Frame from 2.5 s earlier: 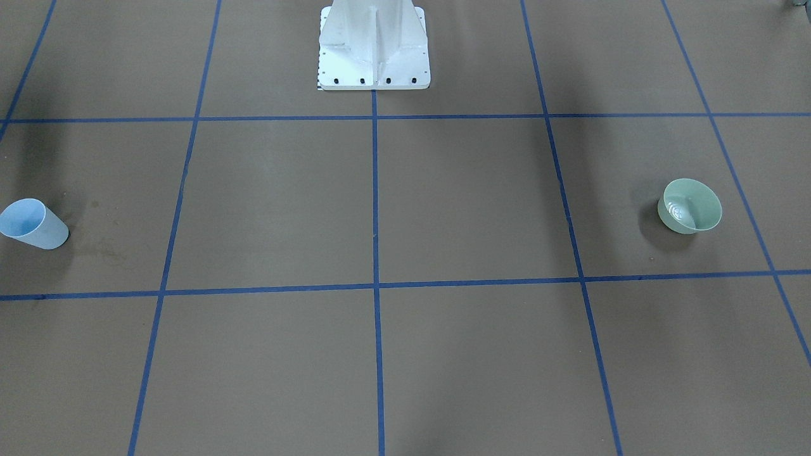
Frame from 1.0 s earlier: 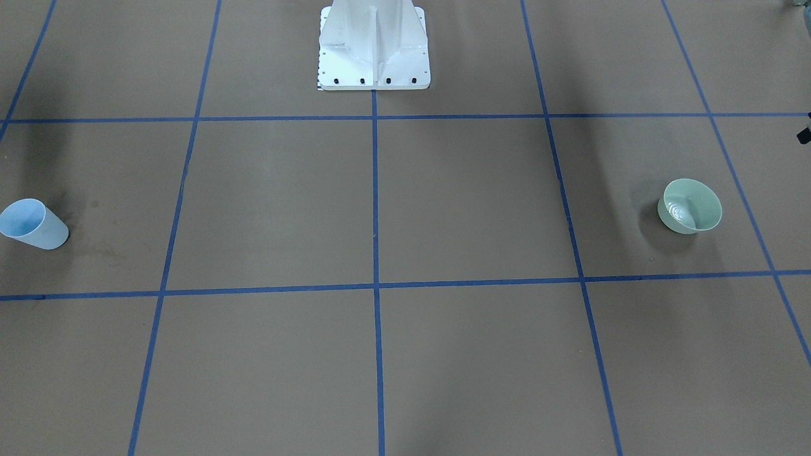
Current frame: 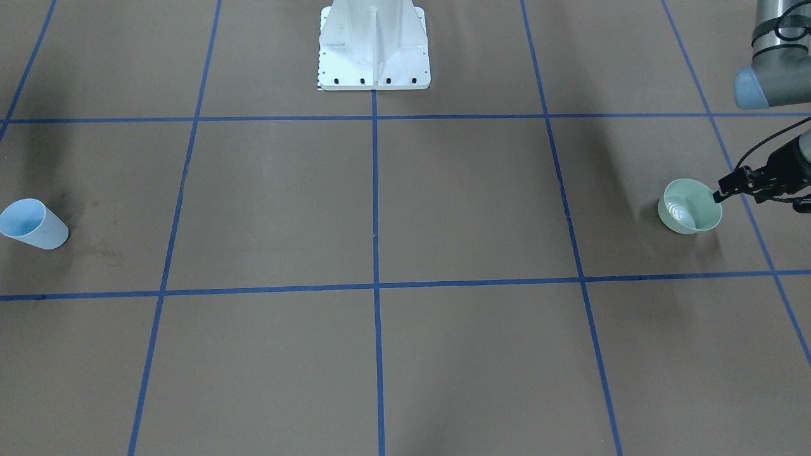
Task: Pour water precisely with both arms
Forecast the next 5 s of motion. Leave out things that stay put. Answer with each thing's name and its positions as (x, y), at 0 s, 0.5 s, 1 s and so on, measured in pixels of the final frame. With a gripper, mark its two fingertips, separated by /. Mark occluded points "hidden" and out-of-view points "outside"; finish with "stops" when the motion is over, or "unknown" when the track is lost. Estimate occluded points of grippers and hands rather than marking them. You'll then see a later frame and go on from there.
pale green bowl: (689, 206) (671, 207) (653, 208) (587, 207) (478, 206) (374, 205) stops
robot's left gripper: (754, 200)/(715, 199) (723, 205)/(695, 202) (692, 205)/(689, 205) (590, 214)/(588, 214) (434, 203)/(433, 203) (401, 204)/(400, 204) (399, 205)/(398, 205) (400, 206)/(399, 206) (403, 206)/(400, 207) (419, 196)/(383, 199) (438, 178)/(393, 181)
robot's right gripper: outside outside outside outside outside outside outside outside outside outside (18, 174)/outside

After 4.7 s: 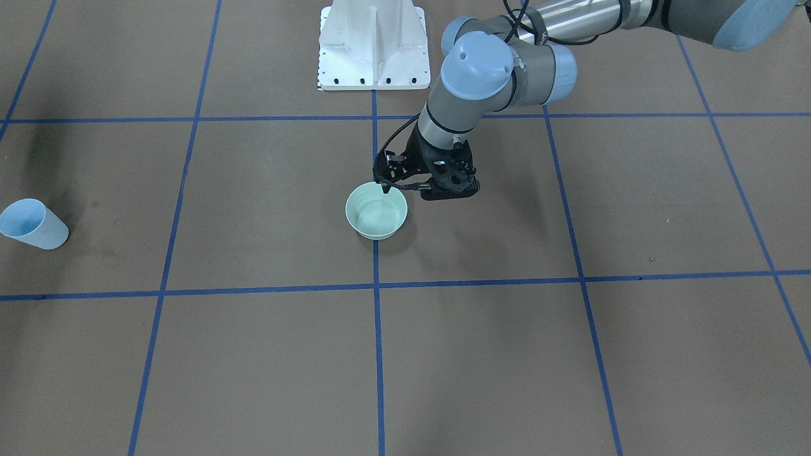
light blue cup: (34, 224) (34, 224) (34, 224) (34, 224) (34, 224) (34, 224) (37, 226) (50, 233) (87, 234) (182, 220) (253, 210)
robot's left gripper: (430, 186)/(387, 189) (438, 177)/(394, 180) (439, 178)/(394, 181) (439, 178)/(394, 181) (439, 178)/(395, 182) (440, 179)/(395, 182) (441, 179)/(397, 183) (442, 180)/(397, 183) (465, 191)/(420, 194) (535, 206)/(490, 208) (550, 212)/(505, 214)
robot's right gripper: outside (32, 165)/outside (16, 161)/outside (21, 162)/outside (43, 178)/outside (59, 196)/(13, 218) (69, 212)/(23, 233) (72, 222)/(34, 240) (96, 239)/(60, 257) (179, 233)/(140, 249) (300, 196)/(266, 209)

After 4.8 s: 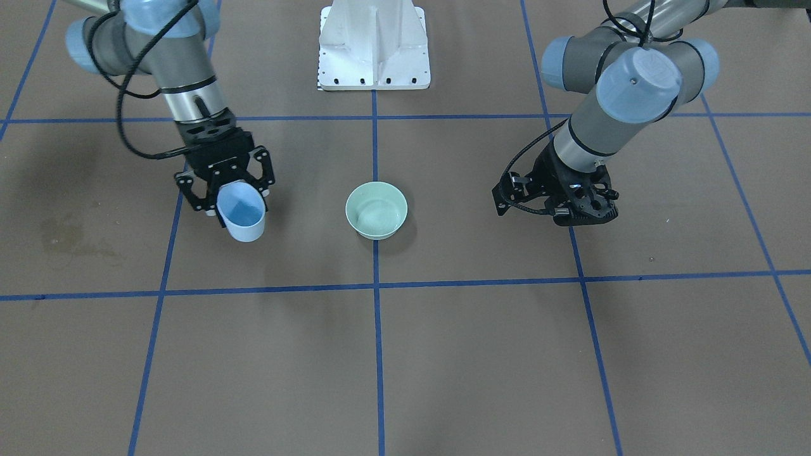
light blue cup: (242, 212) (271, 208) (300, 204) (329, 200) (326, 199) (324, 199) (333, 194) (338, 192) (337, 192) (326, 194) (302, 196)
robot's left gripper: (545, 209)/(500, 210) (558, 218)/(514, 219) (564, 220)/(519, 222) (564, 220)/(519, 222) (565, 220)/(520, 222) (570, 218)/(526, 221) (577, 216)/(535, 220) (578, 214)/(536, 218) (581, 212)/(539, 217) (585, 215)/(543, 220) (592, 216)/(550, 221)
robot's right gripper: (261, 211)/(224, 225) (343, 185)/(311, 196) (351, 192)/(323, 202) (340, 194)/(319, 205) (331, 195)/(318, 207) (329, 191)/(319, 202) (342, 190)/(338, 199) (341, 186)/(342, 194) (337, 190)/(342, 198) (336, 188)/(343, 195) (336, 184)/(338, 189)

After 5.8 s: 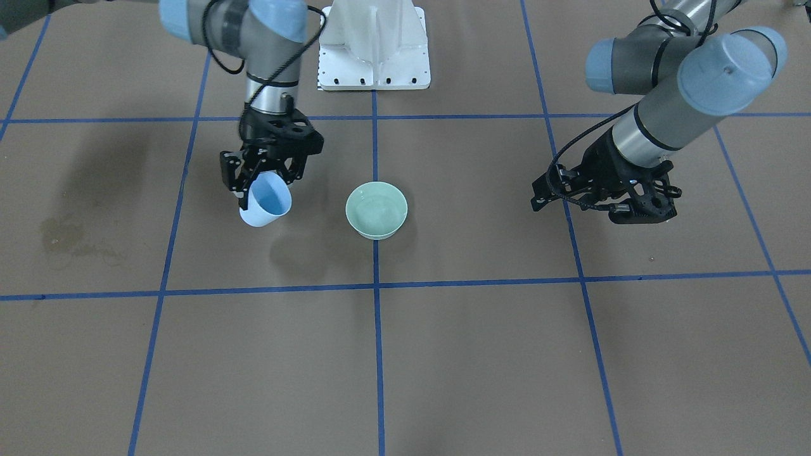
light blue cup: (265, 200) (173, 198) (81, 195) (39, 197) (40, 204) (43, 206) (47, 205) stops
robot's left gripper: (579, 206)/(536, 206) (578, 191)/(533, 189) (580, 187)/(534, 186) (579, 187)/(534, 185) (579, 187)/(534, 186) (579, 186)/(534, 185) (579, 187)/(534, 185) (579, 187)/(534, 186) (580, 187)/(535, 186) (581, 189)/(535, 188) (542, 191)/(497, 193)
robot's right gripper: (286, 198)/(254, 204) (186, 216)/(146, 225) (99, 200)/(59, 207) (60, 196)/(22, 199) (67, 205)/(34, 208) (71, 207)/(37, 209) (74, 208)/(41, 209) (81, 203)/(36, 205) (83, 192)/(37, 196) (67, 181)/(21, 185) (31, 173)/outside

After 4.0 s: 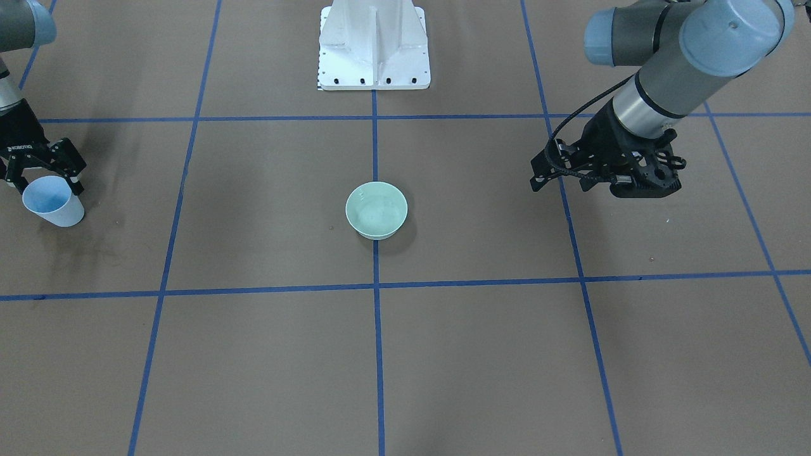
pale green bowl: (376, 210) (376, 210) (376, 210) (376, 210) (379, 210) (395, 209) (411, 208) (467, 204) (573, 198) (640, 201) (651, 197)
robot's left gripper: (580, 187)/(535, 186) (581, 189)/(535, 188) (544, 191)/(499, 193) (457, 207)/(412, 211) (430, 213)/(387, 216) (422, 212)/(387, 214) (405, 211)/(404, 211) (495, 203)/(494, 203) (604, 199)/(603, 199) (673, 207)/(671, 207) (689, 206)/(688, 206)
robot's right gripper: (83, 192)/(37, 196) (68, 181)/(22, 186) (33, 173)/outside outside outside outside stops

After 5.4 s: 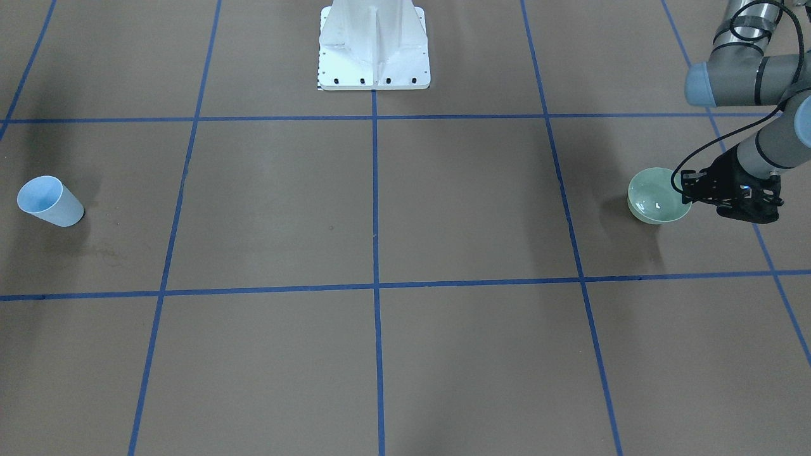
robot's left gripper: (685, 201)/(684, 201) (688, 194)/(687, 194) (715, 196)/(685, 190) outside/(768, 184) outside outside outside outside outside outside outside

